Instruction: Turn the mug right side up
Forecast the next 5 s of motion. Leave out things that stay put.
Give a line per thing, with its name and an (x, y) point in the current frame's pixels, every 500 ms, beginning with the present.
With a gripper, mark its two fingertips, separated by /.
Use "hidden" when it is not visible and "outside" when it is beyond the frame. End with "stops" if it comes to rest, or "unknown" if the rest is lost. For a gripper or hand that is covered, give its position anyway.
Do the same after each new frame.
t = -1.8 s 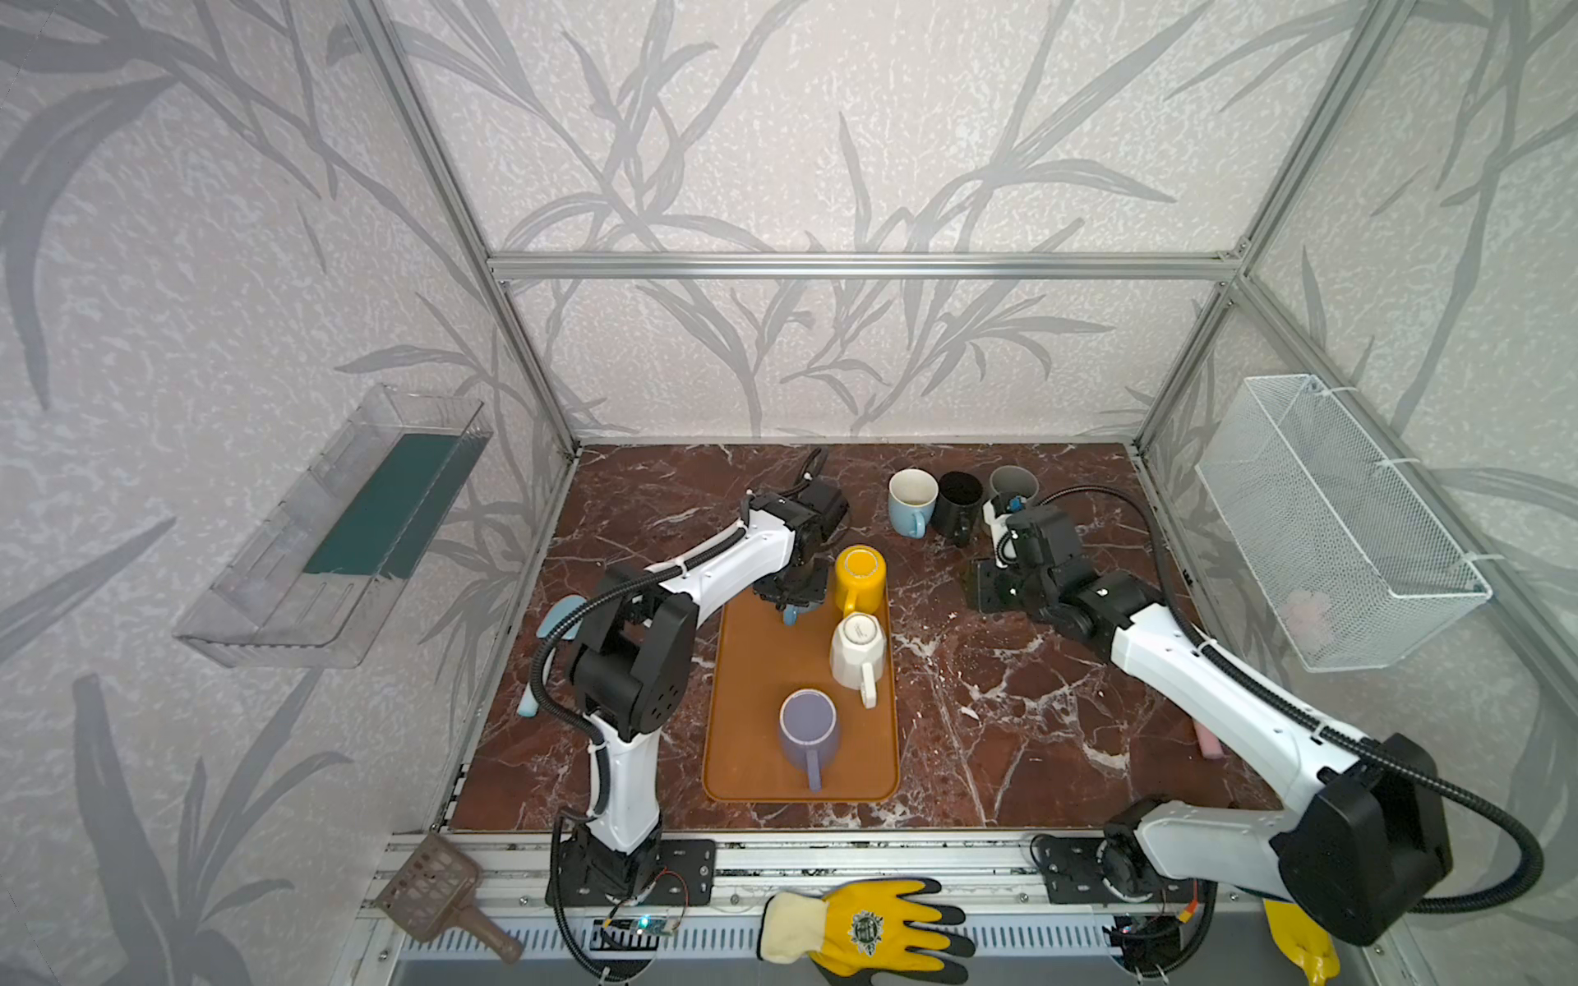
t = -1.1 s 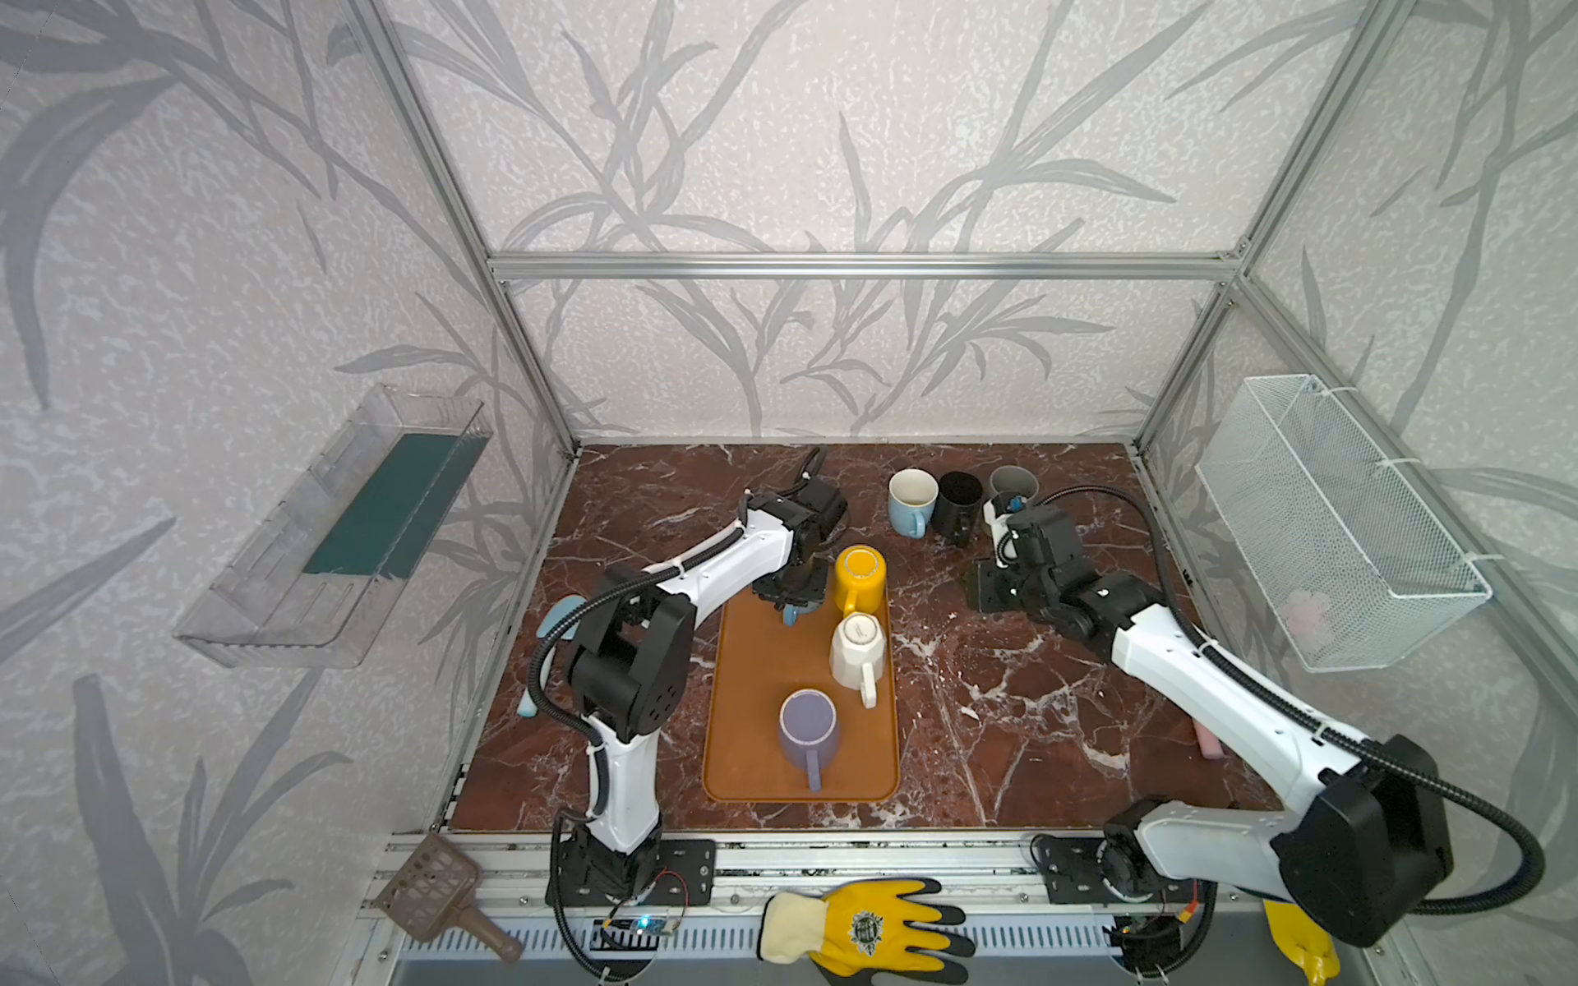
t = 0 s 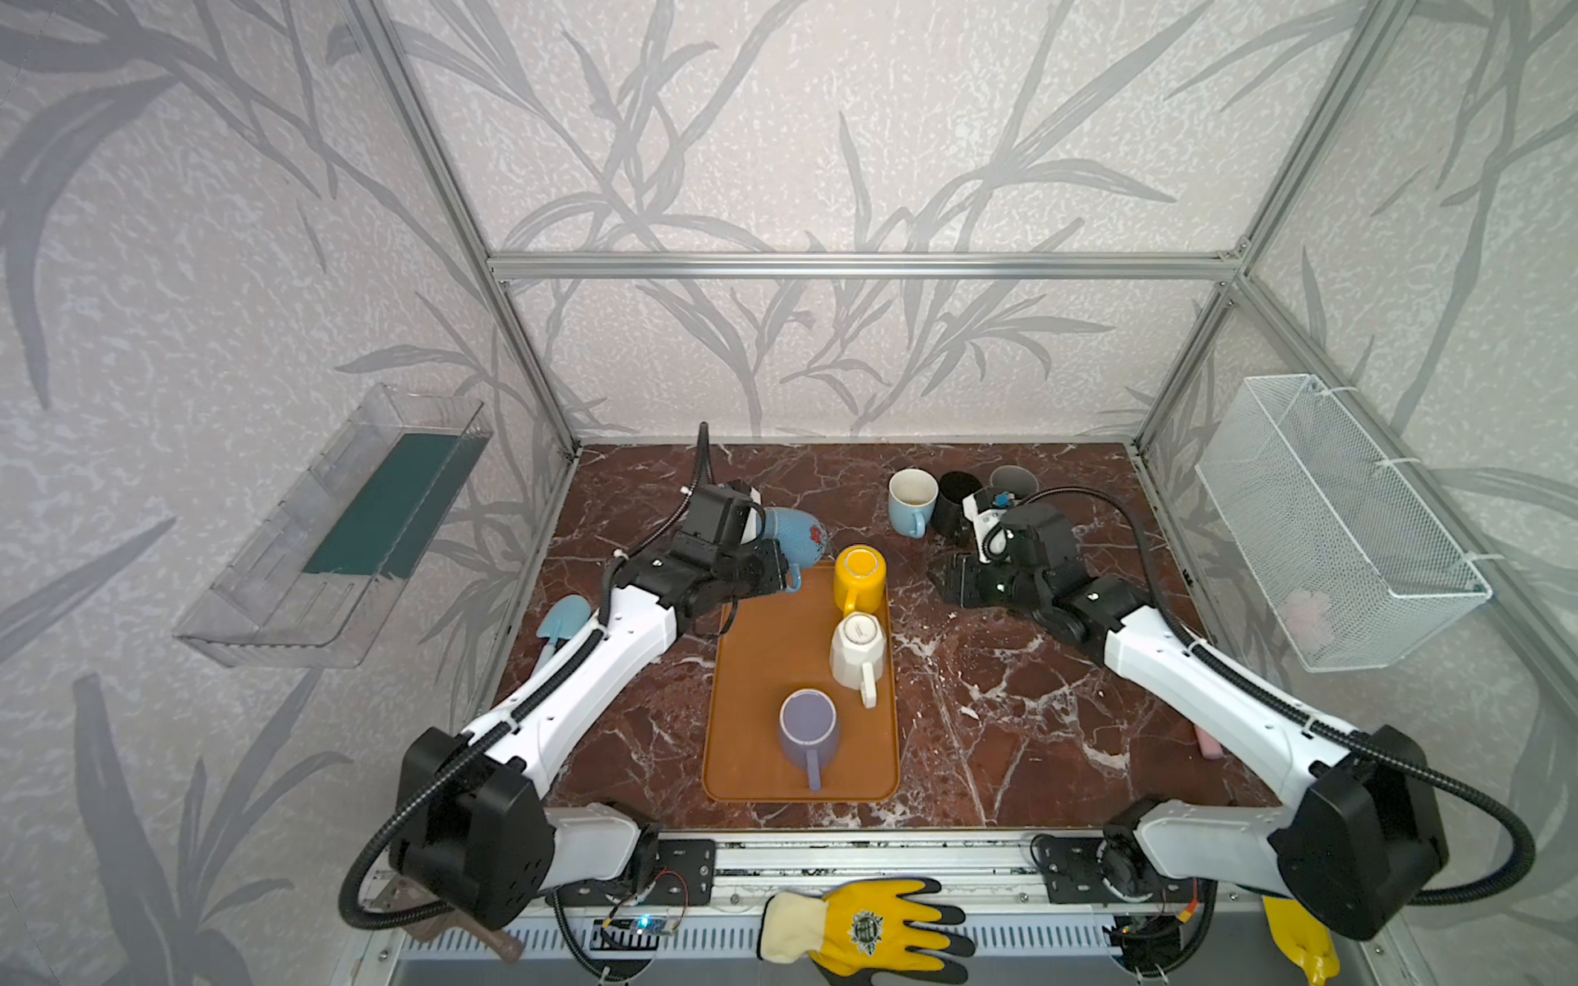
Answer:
blue mug with red flower: (792, 540) (799, 515) (826, 495) (843, 503) (852, 498) (863, 500) (868, 503) (874, 510) (900, 522) (937, 538) (974, 549)
robot's left gripper: (778, 567)/(785, 565) (795, 548)/(800, 546) (823, 529)/(827, 528) (842, 538)/(844, 537) (851, 535)/(853, 535) (864, 540)/(865, 540) (866, 540)/(868, 540) (867, 546)/(873, 548) (855, 558)/(868, 561) stops
robot's right gripper: (925, 570)/(956, 568) (886, 562)/(910, 561) (864, 554)/(880, 552) (868, 543)/(879, 539) (868, 541)/(877, 537) (869, 543)/(874, 540) (871, 543)/(874, 542) (877, 549)/(880, 548) (893, 561)/(899, 560) (937, 573)/(946, 573) (977, 589)/(988, 588)

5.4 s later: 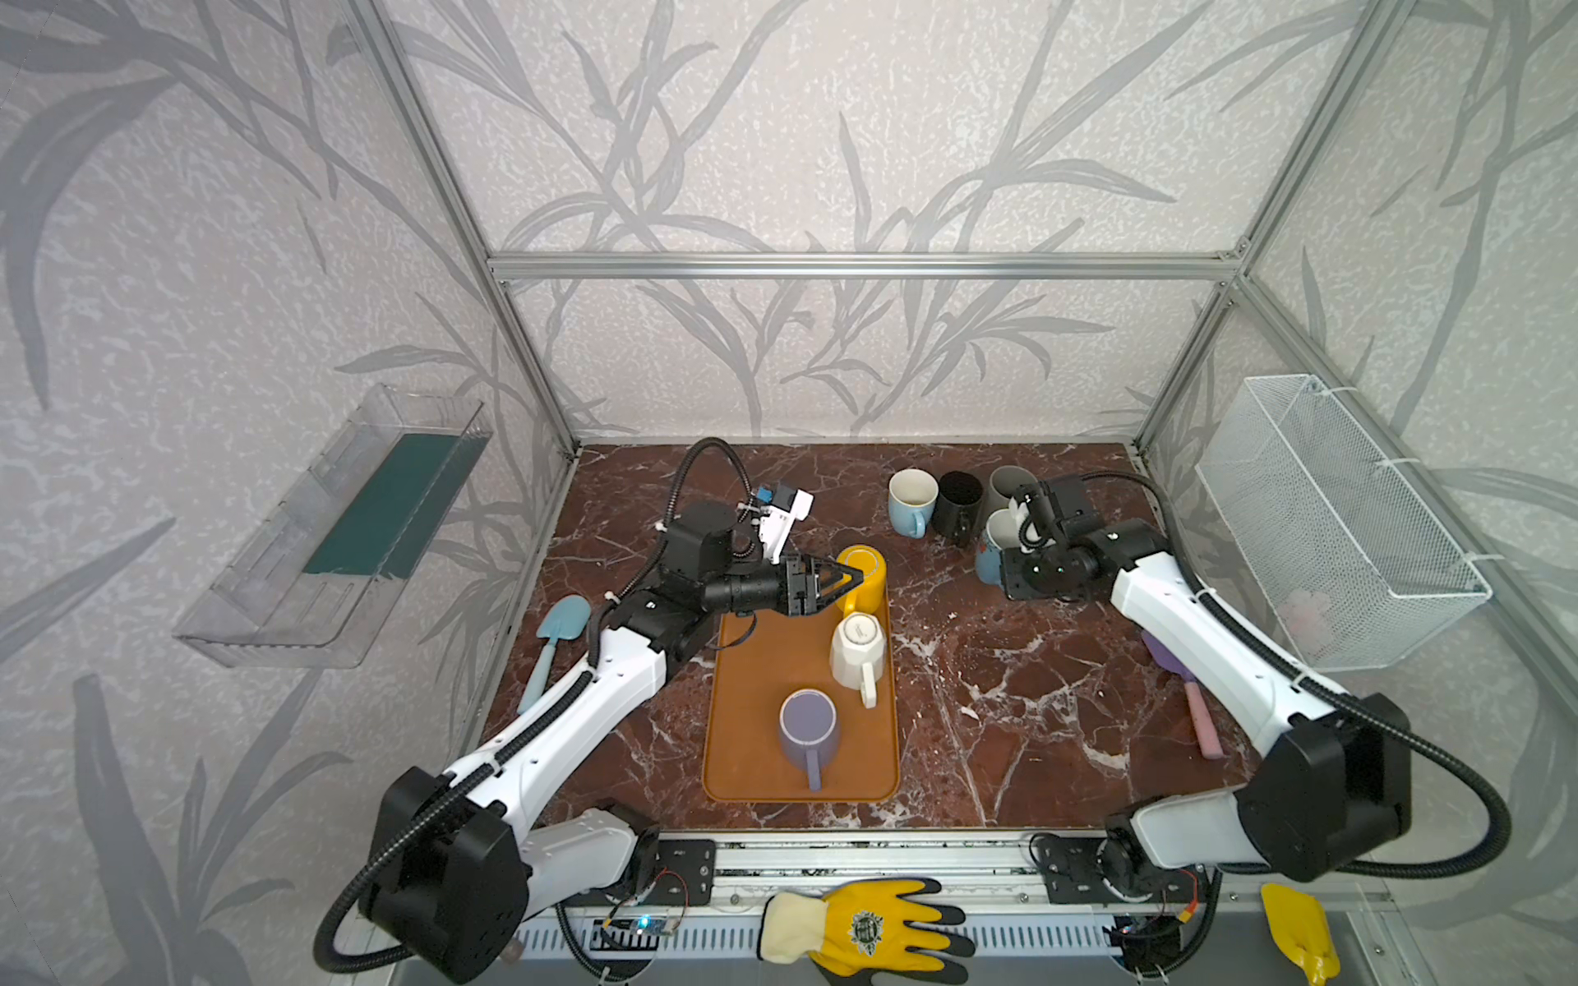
blue mug with red flower: (1001, 547) (1055, 528) (1083, 507) (1089, 498) (1077, 488) (1066, 493) (1059, 500) stops
robot's right gripper: (1009, 579)/(1020, 578) (1060, 557)/(1071, 556) (1085, 529)/(1096, 528) (1088, 517)/(1098, 517) (1078, 508)/(1088, 508) (1068, 512)/(1077, 513) (1060, 520)/(1070, 520) (1057, 523)/(1067, 523) (1060, 524)/(1069, 524) (1053, 527)/(1073, 527) (1053, 507)/(1089, 507)

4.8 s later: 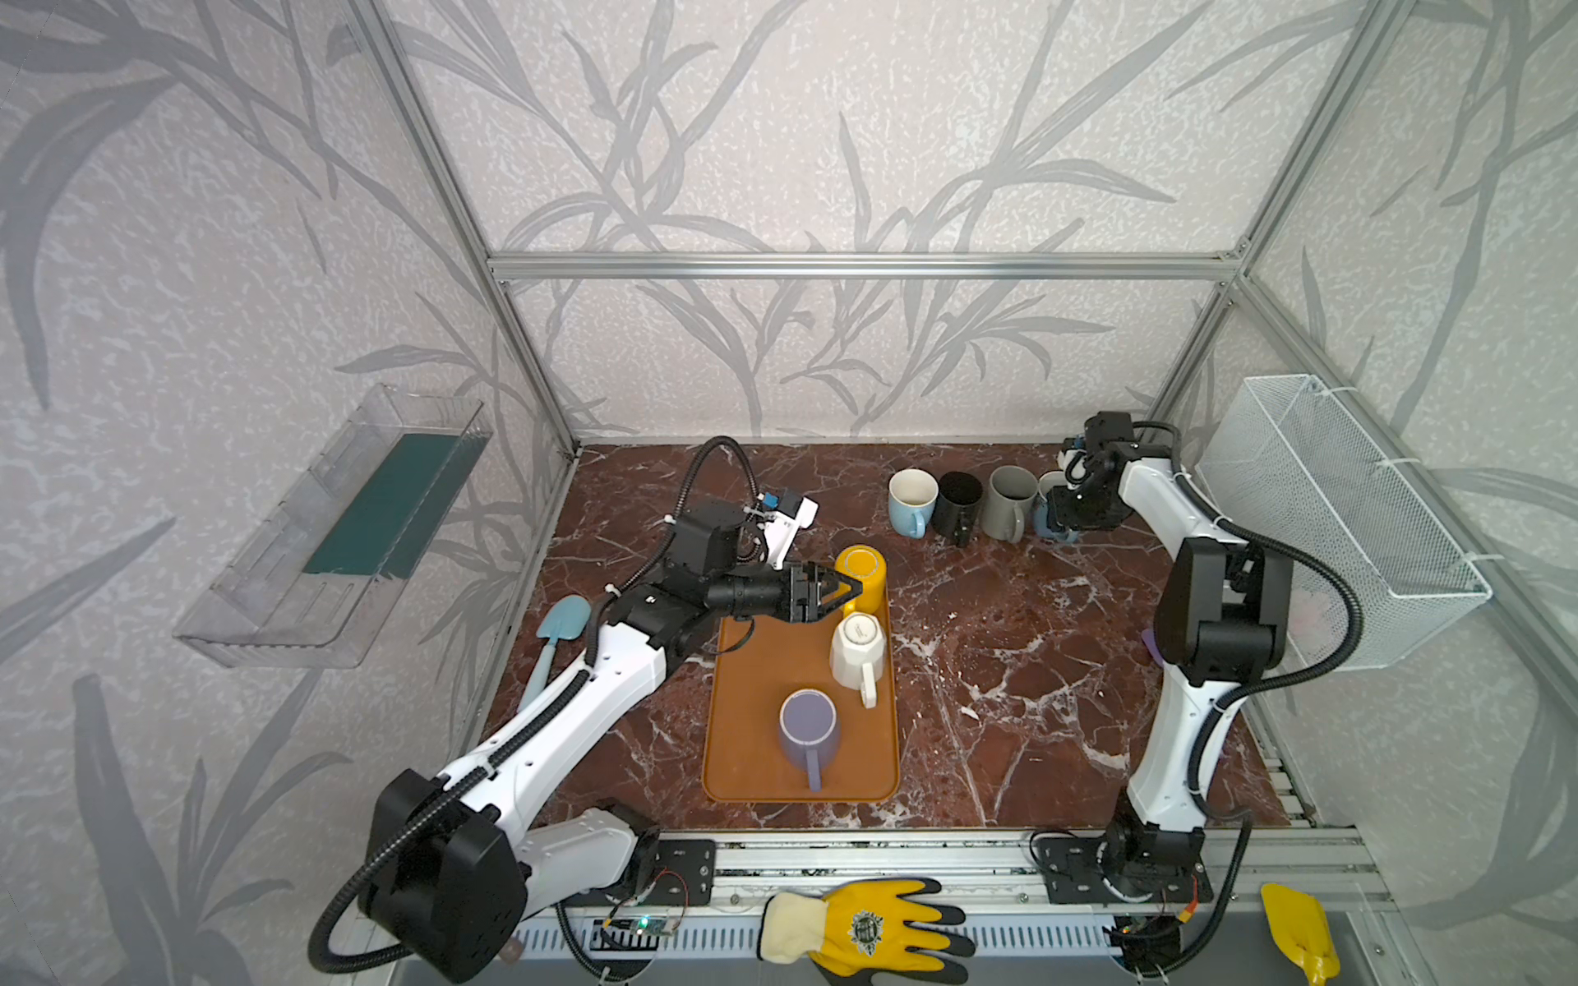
robot's left gripper: (840, 585)/(860, 589) (838, 586)/(859, 590) (822, 592)/(847, 597) (803, 586)/(833, 590) (791, 586)/(822, 589) stops
robot's right gripper: (1047, 523)/(1079, 523) (1055, 488)/(1098, 488) (979, 528)/(1021, 520) (924, 607)/(963, 596) (875, 661)/(912, 643) (857, 688)/(879, 676) (861, 671)/(878, 663) stops

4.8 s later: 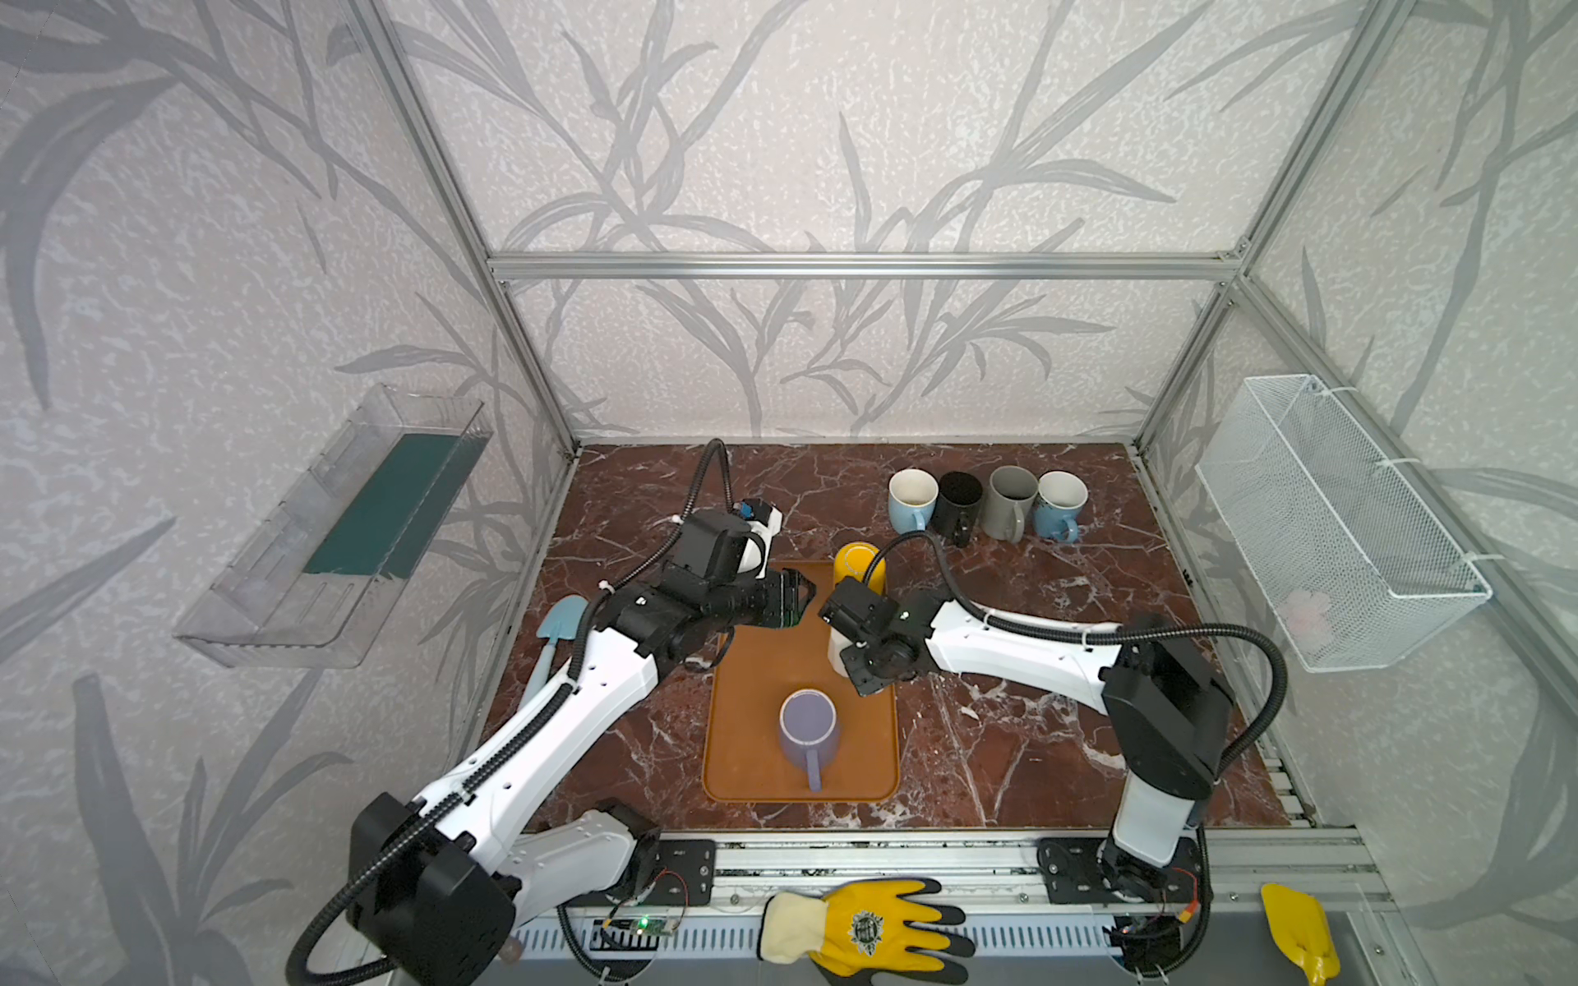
white mug: (856, 646) (854, 646) (853, 646) (853, 646) (849, 634) (858, 605) (872, 554) (869, 525) (856, 504) (845, 503) (835, 508)
robot's left gripper: (782, 589)/(815, 591) (782, 589)/(815, 592) (782, 589)/(815, 592) (781, 588)/(814, 591) (779, 587)/(812, 590) (775, 588)/(808, 590) (775, 584)/(808, 586) (785, 575)/(813, 576) (804, 577)/(823, 579) (811, 566)/(825, 572) (813, 560)/(823, 566)
robot's right gripper: (865, 670)/(878, 663) (867, 669)/(878, 663) (868, 669)/(878, 663) (868, 670)/(878, 664) (868, 656)/(878, 651) (874, 635)/(884, 632) (878, 587)/(887, 585) (874, 557)/(881, 556) (855, 538)/(859, 537) (845, 538)/(847, 536) (833, 547)/(833, 545)

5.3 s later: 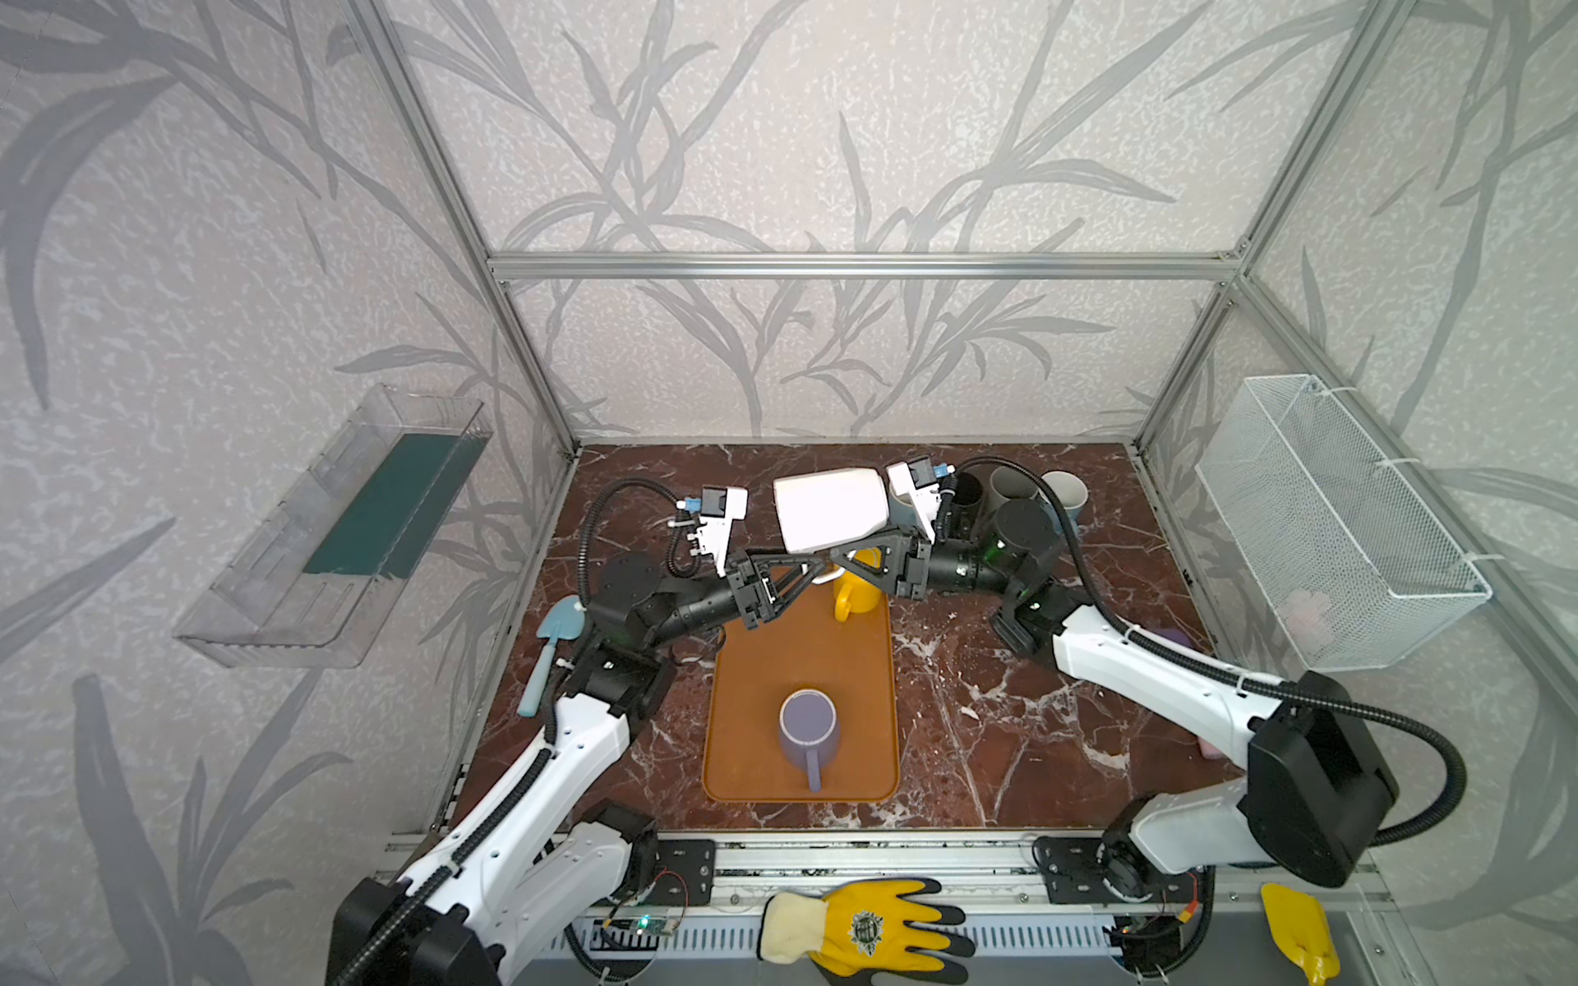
white mug: (831, 513) (833, 509) (833, 508) (829, 508) (828, 508) (828, 510) (824, 520) (819, 530) (812, 527) (802, 522) (795, 515)
robot's left gripper: (813, 554)/(821, 561) (813, 551)/(819, 556) (811, 550)/(816, 554) (811, 551)/(816, 554) (811, 551)/(813, 553) (811, 554)/(813, 555) (807, 560)/(810, 561) (803, 573)/(806, 573) (795, 567)/(799, 566) (790, 561)/(795, 560) (784, 549)/(790, 547)
robot's right gripper: (830, 551)/(830, 548) (831, 550)/(830, 547) (829, 551)/(829, 547) (825, 551)/(824, 548) (823, 550)/(823, 547) (821, 555)/(821, 548) (833, 559)/(834, 546) (853, 574)/(858, 562) (878, 577)/(888, 564) (888, 581)/(899, 568) (904, 588)/(919, 573)

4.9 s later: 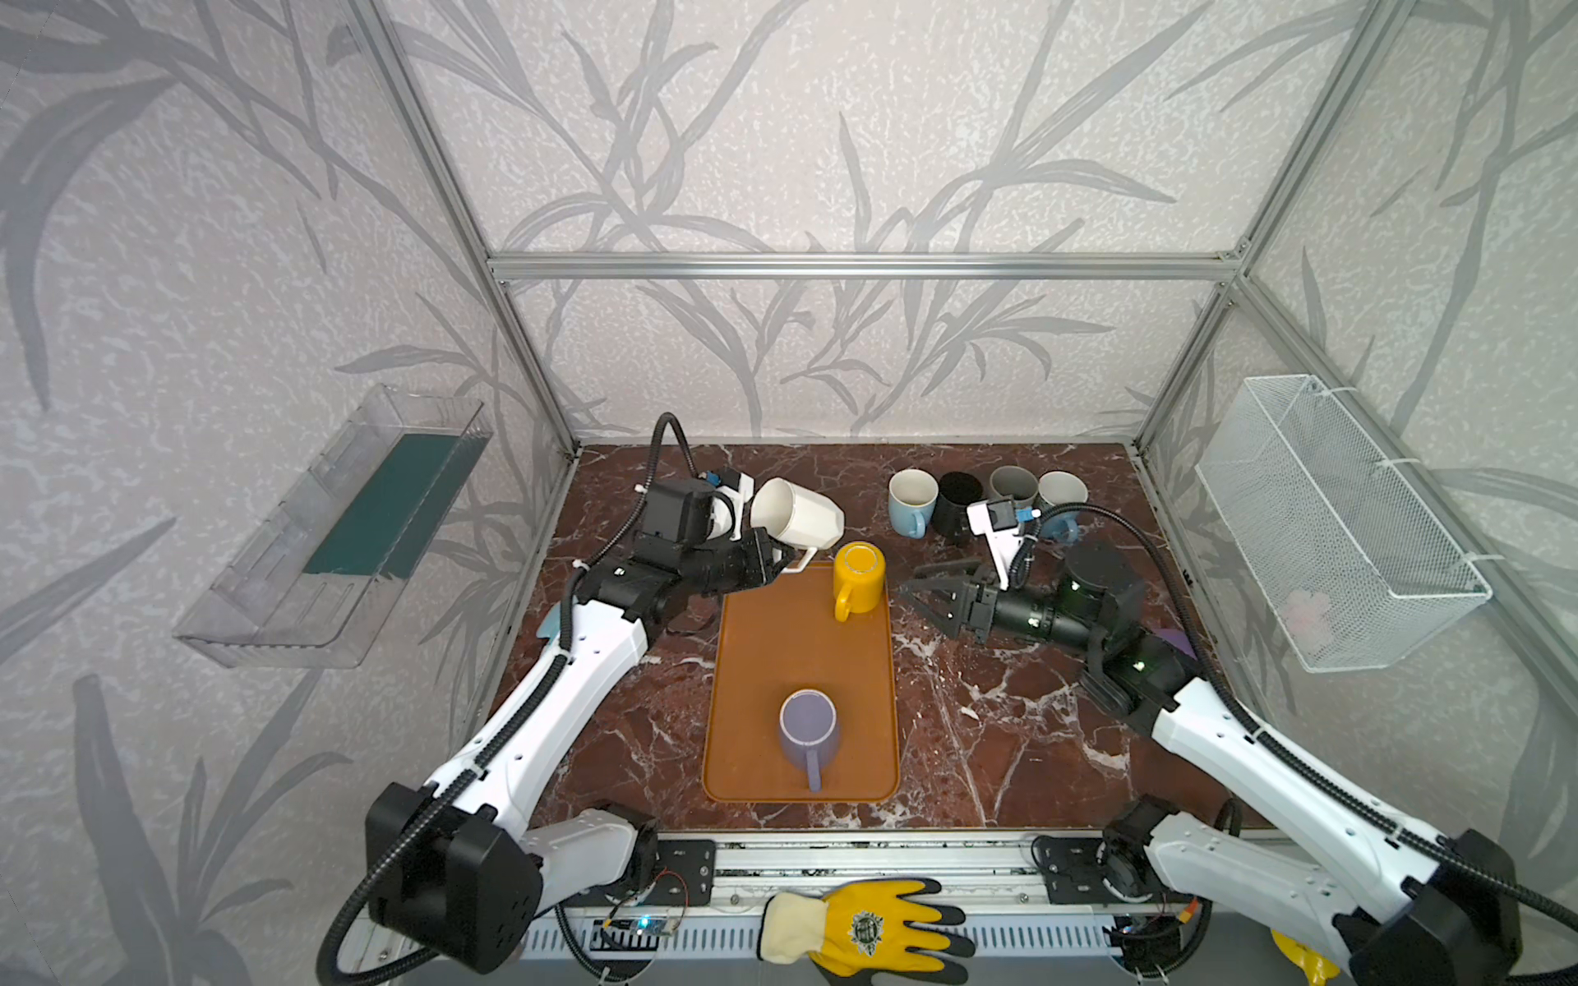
white mug: (796, 518) (790, 504) (784, 500) (785, 505) (803, 493) (824, 489) (839, 491) (851, 497) stops
robot's left gripper: (785, 554)/(791, 552) (780, 536)/(786, 535) (772, 526)/(778, 525) (774, 526)/(781, 525) (794, 510)/(801, 509) (822, 504)/(828, 504) (832, 513)/(838, 513) (848, 515)/(855, 514) stops
robot's right gripper: (900, 588)/(914, 573) (914, 592)/(931, 578) (919, 589)/(938, 580) (922, 590)/(942, 582) (927, 591)/(948, 584) (936, 593)/(957, 587) (941, 594)/(963, 589) (951, 594)/(972, 589) stops

